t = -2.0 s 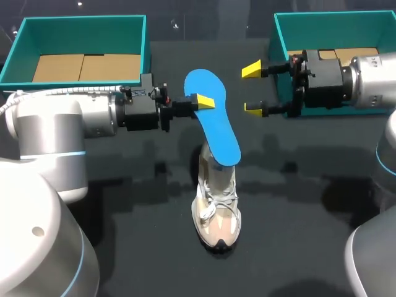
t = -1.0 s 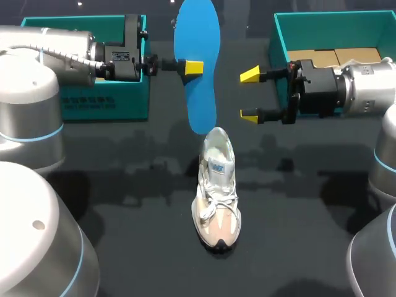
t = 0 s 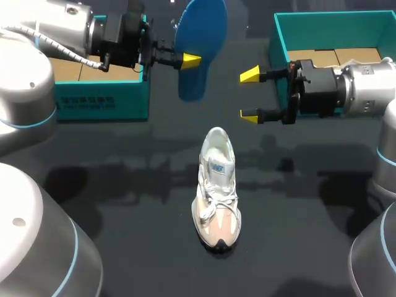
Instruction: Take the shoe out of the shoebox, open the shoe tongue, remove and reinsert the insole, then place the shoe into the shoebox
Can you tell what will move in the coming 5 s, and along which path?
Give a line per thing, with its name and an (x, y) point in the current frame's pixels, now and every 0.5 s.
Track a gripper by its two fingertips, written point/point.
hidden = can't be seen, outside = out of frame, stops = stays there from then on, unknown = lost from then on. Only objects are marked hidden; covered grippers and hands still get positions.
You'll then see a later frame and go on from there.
black and blue insole: (199, 46) (204, 50) (203, 63) (201, 74) (198, 81) (200, 85) (205, 87) (210, 87) (213, 87) (214, 88) (218, 90)
robot's left gripper: (200, 59)/(200, 61) (201, 60)/(201, 62) (201, 67)/(201, 70) (202, 74)/(201, 76) (197, 80)/(197, 82) (200, 82)/(200, 84) (209, 80)/(208, 82) (212, 83)/(212, 84) (215, 82)/(215, 84) (215, 83)/(215, 86) (197, 82)/(191, 105)
robot's right gripper: (239, 81)/(240, 112) (240, 81)/(240, 112) (240, 81)/(240, 112) (240, 81)/(240, 112) (240, 81)/(240, 112) (231, 85)/(233, 112) (219, 90)/(222, 108) (213, 93)/(215, 104) (210, 96)/(211, 104) (211, 100)/(211, 102) (220, 103)/(220, 104)

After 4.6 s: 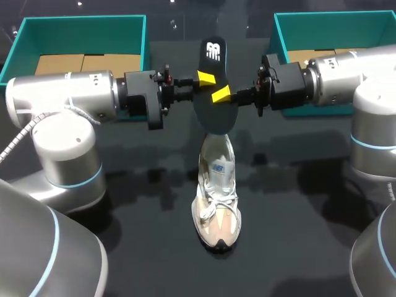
black and blue insole: (215, 88) (219, 91) (222, 93) (224, 95) (226, 95) (228, 101) (230, 102) (229, 103) (227, 101) (224, 101) (221, 101)
robot's left gripper: (214, 82)/(213, 89) (194, 82)/(187, 108) (186, 84)/(177, 113) (173, 79)/(164, 116) (171, 85)/(159, 122) (176, 97)/(162, 131) (177, 112)/(165, 142) (183, 120)/(173, 148) (191, 125)/(182, 152) (196, 132)/(187, 158) (198, 136)/(190, 162)
robot's right gripper: (212, 100)/(212, 101) (220, 104)/(220, 105) (220, 104)/(220, 105) (221, 105)/(221, 106) (224, 107)/(224, 108) (224, 113)/(225, 114) (228, 119)/(228, 120) (225, 121)/(225, 121) (224, 118)/(224, 119) (220, 120)/(220, 120) (218, 119)/(218, 119)

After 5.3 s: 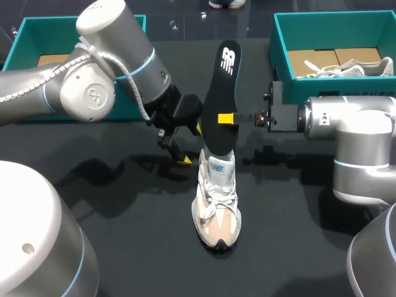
black and blue insole: (221, 100) (220, 97) (219, 99) (219, 100) (219, 102) (219, 108) (220, 115) (220, 124) (220, 131) (217, 136) (217, 136)
robot's right gripper: (218, 120)/(218, 120) (216, 117)/(216, 117) (215, 119)/(215, 119) (215, 120)/(215, 120) (214, 123)/(214, 123) (216, 129)/(216, 128) (217, 135)/(217, 135) (217, 144)/(216, 144) (217, 152)/(217, 151) (215, 159)/(215, 159) (215, 159)/(215, 157)

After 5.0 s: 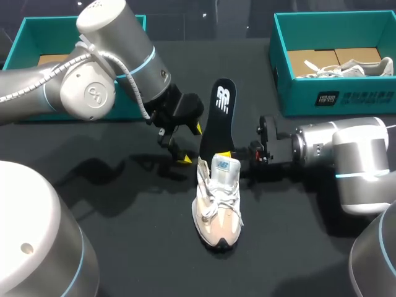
black and blue insole: (217, 136) (215, 133) (217, 133) (216, 133) (218, 143) (221, 152) (222, 156) (222, 158) (223, 171) (223, 172) (223, 175)
robot's right gripper: (215, 159)/(215, 157) (212, 155)/(212, 151) (212, 149)/(211, 145) (210, 141)/(209, 137) (210, 138)/(210, 137) (214, 157)/(214, 156) (213, 153)/(212, 149) (211, 141)/(210, 139) (212, 155)/(212, 155) (210, 154)/(209, 150) (209, 140)/(209, 139)

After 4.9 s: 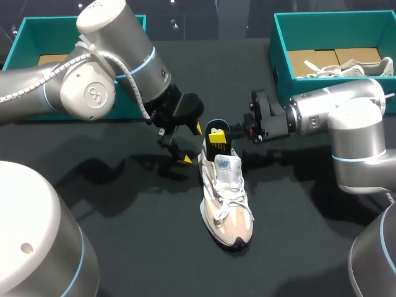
black and blue insole: (223, 173) (225, 186) stops
robot's left gripper: (197, 137)/(188, 162) (197, 137)/(188, 162) (197, 137)/(188, 162) (197, 137)/(188, 162) (197, 137)/(188, 162) (197, 137)/(188, 162) (196, 132)/(186, 157) (179, 126)/(166, 151) (158, 119)/(143, 143) (138, 110)/(117, 132) (133, 105)/(110, 127)
robot's right gripper: (209, 140)/(209, 139) (212, 156)/(212, 156) (209, 153)/(209, 150) (209, 145)/(209, 144) (211, 160)/(211, 159) (210, 150)/(209, 146) (218, 143)/(218, 139) (238, 141)/(239, 139) (256, 137)/(258, 136) (271, 127)/(271, 127) (266, 126)/(266, 126)

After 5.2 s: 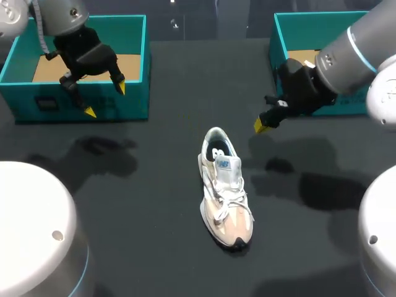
robot's right gripper: (255, 130)/(255, 130) (245, 132)/(245, 132) (227, 135)/(227, 135) (225, 141)/(225, 141) (222, 148)/(222, 148) (227, 155)/(227, 155) (224, 160)/(224, 160) (225, 158)/(225, 158) (221, 165)/(221, 165) (214, 162)/(214, 162) (217, 162)/(222, 161)

